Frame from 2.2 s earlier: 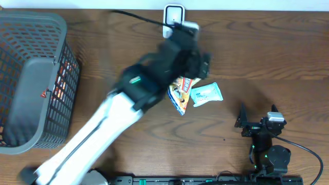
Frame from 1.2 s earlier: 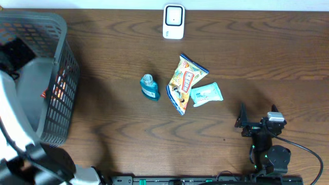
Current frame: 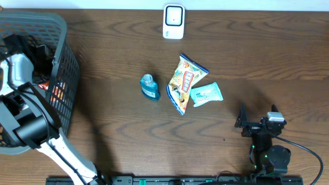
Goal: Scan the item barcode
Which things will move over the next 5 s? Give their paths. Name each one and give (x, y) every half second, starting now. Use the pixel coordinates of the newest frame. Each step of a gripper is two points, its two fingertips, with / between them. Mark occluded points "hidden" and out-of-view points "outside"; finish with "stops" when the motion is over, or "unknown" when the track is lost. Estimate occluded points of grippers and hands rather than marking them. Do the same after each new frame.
red snack bar: (52, 80) (58, 53) (90, 36) (187, 68) (216, 93) (220, 102) (224, 107) (225, 109) stops
robot's left gripper: (53, 75)/(54, 75) (6, 50)/(7, 49) (101, 29)/(102, 28) (201, 70)/(202, 70) (223, 89)/(224, 89) (215, 95)/(231, 95) (194, 54)/(216, 54) (37, 41)/(68, 23) (23, 109)/(30, 80) (43, 108)/(48, 85) (52, 109)/(56, 87)

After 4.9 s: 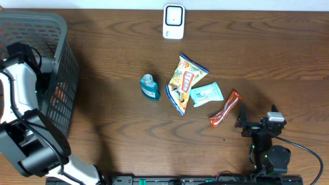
small orange tissue pack: (59, 92) hidden hidden hidden (24, 69) hidden hidden (167, 115) stops
robot's left gripper: (49, 109)/(54, 88) (56, 107)/(60, 86) (60, 99)/(61, 92) (44, 99)/(44, 98) (24, 80)/(24, 79) (121, 90)/(122, 89) (161, 109)/(162, 108) (153, 110)/(177, 110) (119, 19)/(154, 21) (43, 0)/(90, 2) (2, 43)/(58, 37)

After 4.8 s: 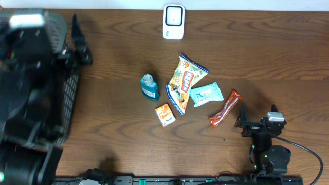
teal mouthwash bottle: (150, 88) (150, 88) (150, 88) (150, 88) (150, 88) (150, 88) (150, 88) (150, 88) (150, 88) (145, 81) (145, 76)
robot's left gripper: (18, 24)/(71, 21) outside/(17, 78) outside/(26, 86) outside outside outside outside/(44, 127) (58, 117)/(96, 119) (80, 111)/(112, 116) (82, 111)/(114, 116) (87, 111)/(116, 115)
robot's right gripper: (242, 103)/(271, 104) (242, 103)/(271, 105) (241, 103)/(264, 106) (210, 121)/(223, 115) (204, 134)/(212, 122) (210, 114)/(224, 101) (166, 83)/(189, 70) (146, 76)/(168, 61) (135, 90)/(154, 74) (140, 80)/(150, 72) (145, 75)/(147, 73)

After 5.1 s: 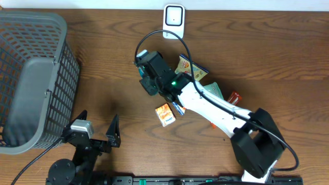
teal mouthwash bottle: (145, 76) (121, 56) (114, 49) (114, 49) (114, 49) (114, 49) (114, 49) (114, 49) (112, 49) stops
robot's left gripper: (87, 111)/(116, 115) (87, 111)/(116, 115) (91, 106)/(119, 110) (100, 104)/(125, 109) stops
robot's right gripper: (147, 77)/(149, 75) (156, 88)/(158, 86) (144, 90)/(164, 75) (136, 81)/(158, 67) (126, 58)/(145, 48) (113, 39)/(125, 33) (106, 39)/(110, 37) (109, 47)/(113, 44) (129, 60)/(130, 59) (114, 39)/(117, 37) (108, 31)/(109, 31)

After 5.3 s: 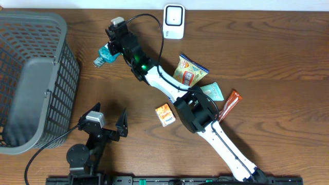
teal mouthwash bottle: (111, 50) (110, 51) (109, 51) (108, 52) (115, 62) (119, 68) (119, 68) (122, 69) (149, 85) (164, 87) (156, 88)
yellow snack bag: (185, 83) (185, 83) (185, 83) (185, 83) (185, 83) (185, 83) (185, 83) (185, 83) (185, 83) (191, 81) (191, 80)
robot's right gripper: (108, 29)/(109, 29) (113, 31)/(116, 30) (112, 35)/(113, 34) (114, 39)/(115, 39) (132, 59)/(132, 59) (115, 58)/(135, 47) (102, 55)/(124, 46) (114, 64)/(129, 59) (142, 80)/(154, 75) (158, 82)/(170, 76) (147, 81)/(159, 75)

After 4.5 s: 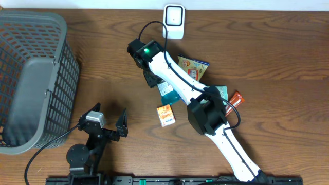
teal mouthwash bottle: (164, 87) (156, 88) (157, 93) (158, 95) (158, 95) (163, 100) (166, 105) (163, 103) (161, 101) stops
small orange tissue pack: (166, 116) (166, 116) (168, 119) (170, 120) (170, 120) (173, 125) (173, 133) (172, 138) stops
robot's right gripper: (158, 82)/(170, 76) (147, 81)/(159, 75) (146, 93)/(160, 85) (140, 83)/(161, 69) (147, 86)/(161, 75) (155, 89)/(161, 83) (152, 94)/(156, 90) (145, 89)/(149, 86) (144, 65)/(152, 64) (145, 86)/(166, 75) (145, 99)/(162, 85)

